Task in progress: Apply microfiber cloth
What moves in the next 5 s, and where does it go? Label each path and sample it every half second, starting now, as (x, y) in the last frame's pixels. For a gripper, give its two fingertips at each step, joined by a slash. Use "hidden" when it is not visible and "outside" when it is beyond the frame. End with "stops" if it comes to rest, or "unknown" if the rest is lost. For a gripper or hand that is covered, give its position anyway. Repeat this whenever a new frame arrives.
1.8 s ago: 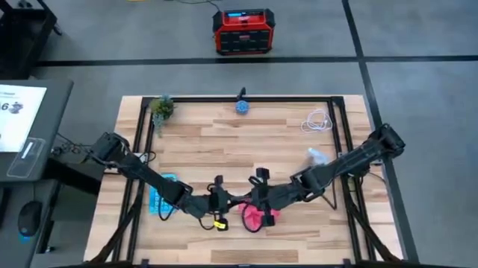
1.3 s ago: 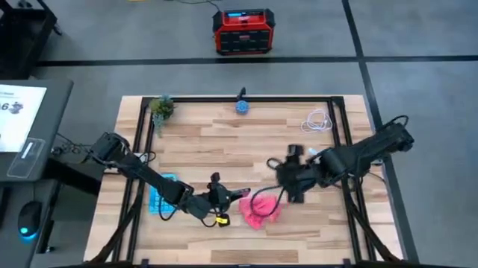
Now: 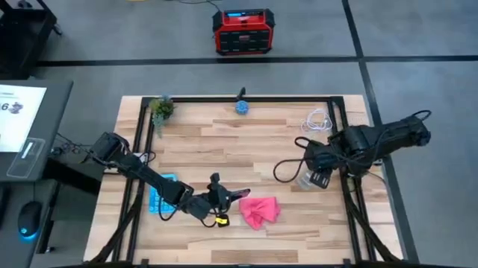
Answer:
black smartphone: (237, 196) (237, 195) (223, 188) (216, 185) (211, 182) stops
pink microfiber cloth: (259, 211) (259, 211) (259, 211) (253, 210) (246, 207) stops
clear spray bottle: (311, 174) (301, 207) (285, 214) (275, 213) (268, 216) (264, 235) (258, 225) (264, 200) (289, 168) (291, 158) (293, 157)
left gripper: (241, 194)/(242, 197) (241, 194)/(242, 197) (228, 185)/(228, 188) (219, 182)/(220, 185) (213, 179)/(215, 182) (212, 179)/(213, 182) (214, 180)/(215, 183) stops
right gripper: (309, 165)/(321, 170) (297, 199)/(305, 204) (270, 206)/(274, 214) (260, 202)/(259, 211) (257, 202)/(253, 212) (266, 225)/(263, 236) (261, 211)/(257, 222) (255, 191)/(251, 200) (256, 183)/(256, 188) (273, 151)/(273, 165) (275, 141)/(270, 154)

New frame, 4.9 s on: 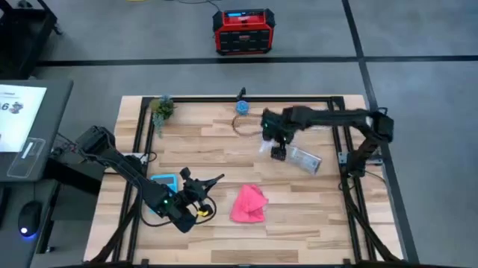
clear spray bottle: (293, 156) (293, 158) (293, 159) (292, 172) (290, 192) (285, 209) (274, 220) (275, 222) (274, 226) (271, 232) (270, 234)
right gripper: (275, 140)/(270, 153) (276, 147)/(269, 157) (275, 150)/(270, 158) (277, 161)/(273, 170) (280, 180)/(275, 189) (280, 196)/(274, 206) (273, 206)/(270, 217) (281, 208)/(278, 229) (284, 215)/(283, 237) (284, 222)/(285, 244) (279, 218)/(281, 241)

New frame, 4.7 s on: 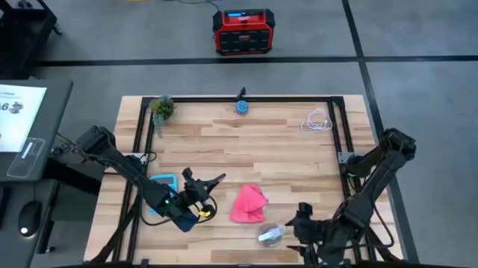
black smartphone: (214, 182) (214, 182) (219, 187) (233, 196) (252, 201) (248, 168) (235, 177) (227, 188) (226, 189) stops
pink microfiber cloth: (248, 205) (248, 205) (248, 204) (248, 203) (249, 200) (239, 165) stops
clear spray bottle: (270, 234) (270, 235) (268, 232) (271, 233) (286, 246) (275, 220) (264, 213) (264, 216) (263, 216) stops
left gripper: (217, 179)/(219, 182) (217, 179)/(219, 182) (222, 184)/(223, 187) (236, 194)/(237, 197) (255, 199)/(255, 202) (249, 167)/(250, 170) (235, 176)/(237, 179) (228, 186)/(229, 189) (227, 187)/(229, 190) stops
right gripper: (285, 225)/(286, 246) (277, 221)/(279, 241) (273, 224)/(274, 237) (277, 227)/(278, 237) (291, 237)/(292, 247) (285, 210)/(282, 219) (270, 203)/(267, 213) (276, 209)/(276, 228) (279, 209)/(278, 227) (281, 209)/(281, 227) (284, 209)/(284, 226)

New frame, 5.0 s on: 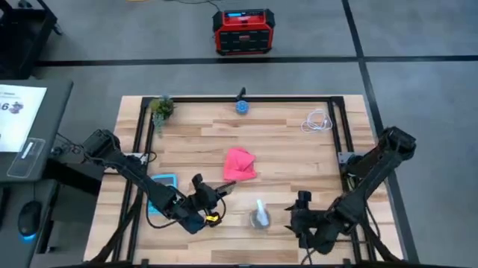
black smartphone: (224, 191) (218, 188) (217, 190) (218, 192) (220, 192) (222, 188) (224, 184) (229, 182) stops
left gripper: (226, 190)/(228, 193) (224, 191)/(222, 190) (225, 193)/(222, 193) (226, 195)/(224, 194) (227, 195)/(225, 194) (229, 191)/(226, 190) (230, 188)/(228, 187) (236, 184)/(234, 184) stops
right gripper: (284, 209)/(284, 226) (272, 207)/(275, 223) (266, 207)/(273, 226) (259, 203)/(268, 227) (252, 201)/(260, 226) (251, 203)/(260, 228) (252, 207)/(261, 231) (252, 209)/(262, 232) (249, 208)/(264, 226) (250, 205)/(262, 226) (258, 198)/(265, 220)

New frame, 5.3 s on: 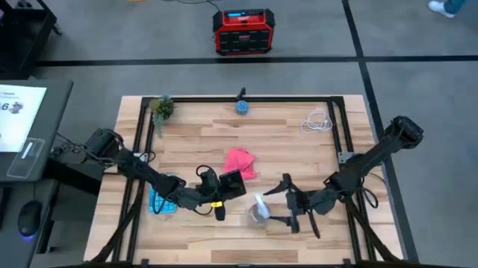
clear spray bottle: (259, 213) (259, 212) (259, 213) (258, 214) (258, 214) (260, 218) (262, 222) (262, 221) (262, 227) stops
right gripper: (263, 194)/(267, 217) (259, 195)/(265, 218) (255, 199)/(262, 221) (256, 201)/(263, 223) (260, 207)/(266, 228) (263, 210)/(268, 232) (265, 212)/(270, 235) (260, 205)/(267, 227) (252, 213)/(260, 235) stops

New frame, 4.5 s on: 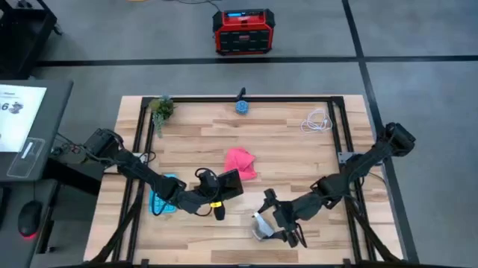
black smartphone: (227, 185) (227, 185) (227, 185) (227, 186) (226, 188) (226, 187) (227, 182) (231, 175) stops
clear spray bottle: (262, 228) (262, 227) (261, 226) (260, 227) (259, 225) (256, 220) (255, 219) (255, 218) (255, 217) (255, 217) (269, 200)
left gripper: (235, 188)/(233, 188) (235, 188)/(233, 188) (235, 188)/(233, 188) (235, 189)/(233, 189) (234, 191)/(232, 191) (234, 190)/(232, 189) (235, 184)/(233, 184) (238, 176)/(236, 176) (238, 178)/(236, 178) stops
right gripper: (252, 217)/(262, 238) (252, 214)/(261, 236) (253, 211)/(259, 234) (249, 215)/(256, 237) (248, 214)/(254, 236) (248, 206)/(251, 228) (248, 205)/(250, 227) (246, 205)/(249, 226) (248, 206)/(249, 223) (250, 208)/(249, 220) (264, 193)/(262, 203)

